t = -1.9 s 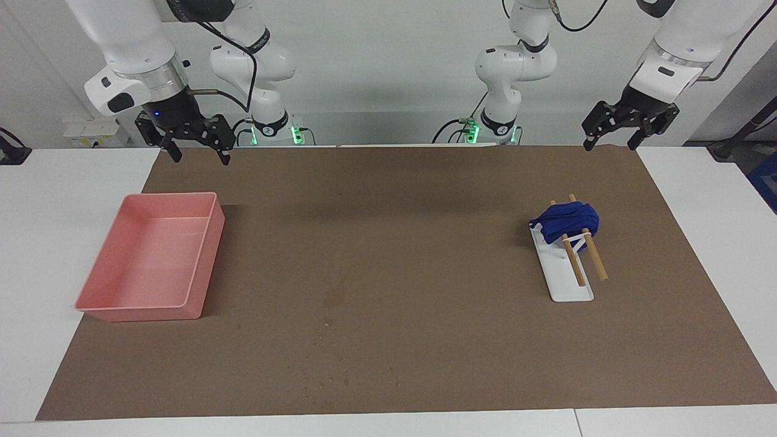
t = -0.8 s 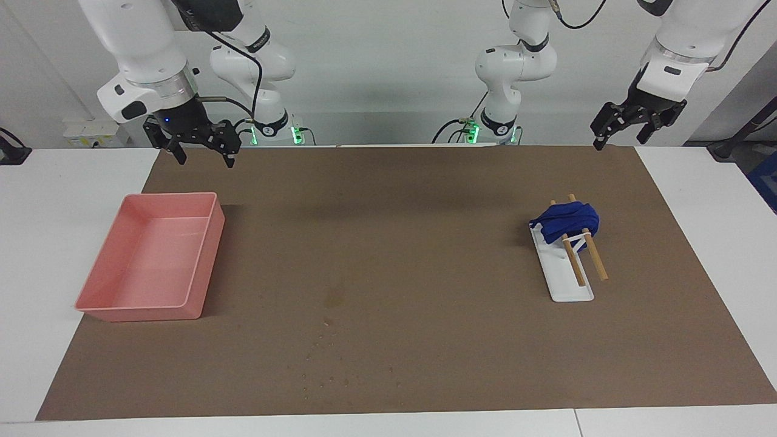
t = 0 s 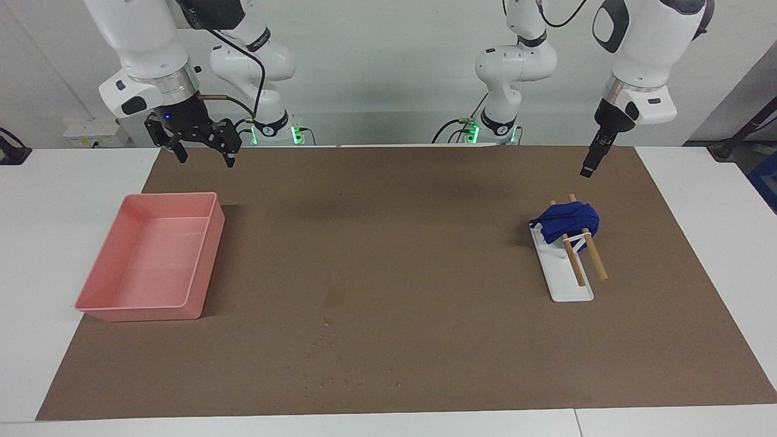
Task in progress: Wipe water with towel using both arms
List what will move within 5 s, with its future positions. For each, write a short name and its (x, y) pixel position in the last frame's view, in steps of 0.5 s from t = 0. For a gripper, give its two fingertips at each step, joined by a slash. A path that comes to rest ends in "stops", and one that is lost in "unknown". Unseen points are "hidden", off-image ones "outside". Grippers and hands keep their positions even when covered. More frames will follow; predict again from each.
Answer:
blue towel: (568, 222) (568, 222) (568, 222) (568, 222) (568, 222) (568, 222) (568, 223) (572, 219) (555, 206) (502, 193) (444, 180)
robot's left gripper: (588, 174)/(599, 151) (589, 192)/(585, 168) (586, 204)/(578, 181) (575, 222)/(568, 196) (578, 226)/(567, 201) (575, 227)/(566, 202) (571, 223)/(567, 214) (577, 219)/(575, 214) (564, 201)/(563, 196) (504, 186)/(503, 181) (442, 174)/(441, 170)
robot's right gripper: (186, 159)/(230, 163) (188, 160)/(231, 165) (189, 159)/(232, 164) (189, 159)/(233, 164) (189, 159)/(233, 163) (190, 159)/(233, 163) (190, 159)/(233, 163) (192, 159)/(235, 163) (194, 161)/(237, 166) (239, 157)/(275, 164) (286, 158)/(312, 168)

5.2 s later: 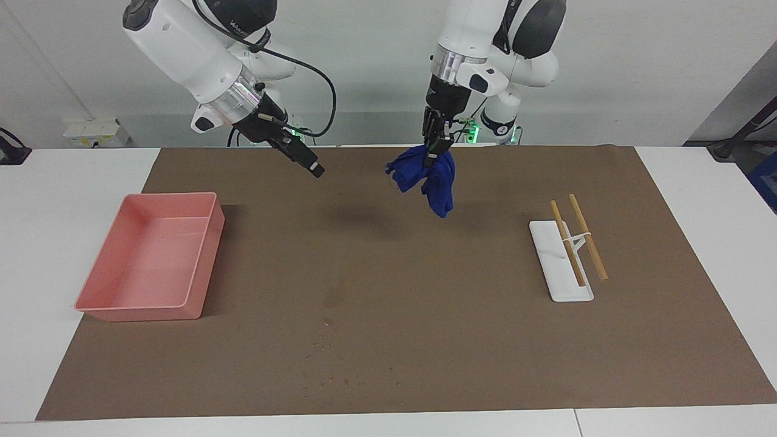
blue towel: (426, 175) (385, 152) (374, 154) (370, 155) (370, 155) (373, 157) (377, 159) (381, 162) (380, 195) (357, 267) (325, 326)
robot's left gripper: (426, 165)/(424, 161) (386, 138)/(384, 135) (370, 141)/(367, 137) (364, 138)/(360, 135) (364, 142)/(361, 139) (366, 143)/(363, 140) (367, 147)/(364, 144) (387, 160)/(375, 145) (425, 169)/(413, 146) (484, 179)/(481, 152) (543, 176)/(559, 153)
robot's right gripper: (299, 159)/(320, 174) (334, 169)/(348, 193) (355, 168)/(368, 195) (362, 164)/(376, 191) (375, 168)/(385, 189) (385, 179)/(386, 182) (384, 180)/(385, 183) (385, 179)/(387, 182) (379, 189)/(380, 191) (361, 247)/(362, 249) (321, 310)/(323, 312)

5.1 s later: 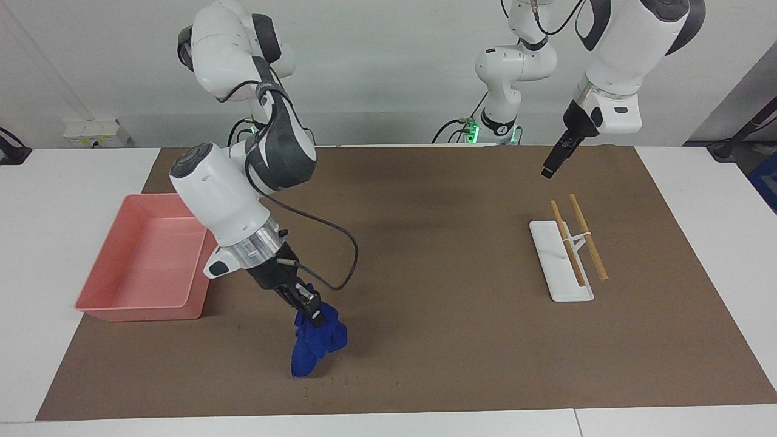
blue towel: (318, 339) (319, 368) (322, 363) (322, 357) (327, 338) (339, 317) (348, 285) (344, 263) (337, 240) (321, 229) (259, 216)
robot's left gripper: (549, 175)/(567, 153) (558, 170)/(589, 155) (565, 168)/(600, 156) (581, 170)/(617, 162) (573, 180)/(610, 173) (574, 179)/(612, 172) (579, 178)/(617, 171) (577, 178)/(615, 171) (577, 178)/(614, 171) (575, 177)/(614, 171) (570, 175)/(607, 170)
robot's right gripper: (316, 322)/(318, 323) (314, 365)/(318, 366) (316, 363)/(320, 363) (317, 356)/(320, 356) (325, 338)/(328, 338) (339, 316)/(342, 317) (349, 284)/(351, 285) (343, 262)/(346, 263) (337, 236)/(339, 237) (315, 217)/(318, 218) (244, 196)/(247, 197)

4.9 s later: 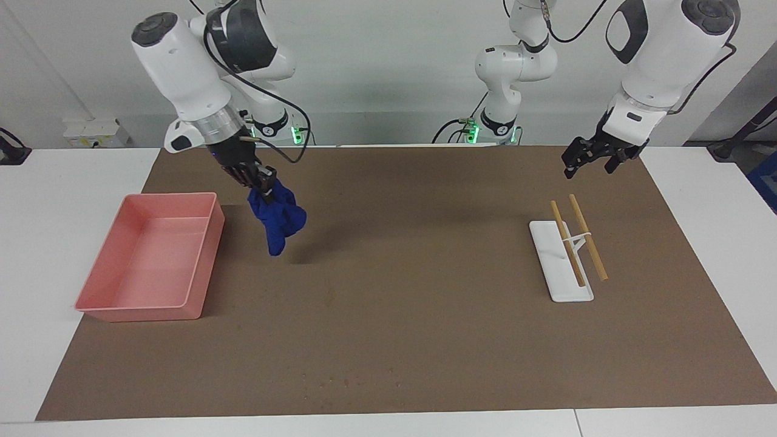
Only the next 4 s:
blue towel: (277, 216) (190, 216) (165, 232) (172, 239) (177, 243) stops
robot's right gripper: (265, 199)/(268, 200) (174, 201)/(177, 201) (150, 221)/(153, 221) (160, 226)/(168, 226) (146, 206)/(185, 209) (185, 184)/(227, 189) (177, 167)/(221, 173) (184, 160)/(227, 166) (186, 157)/(228, 163)

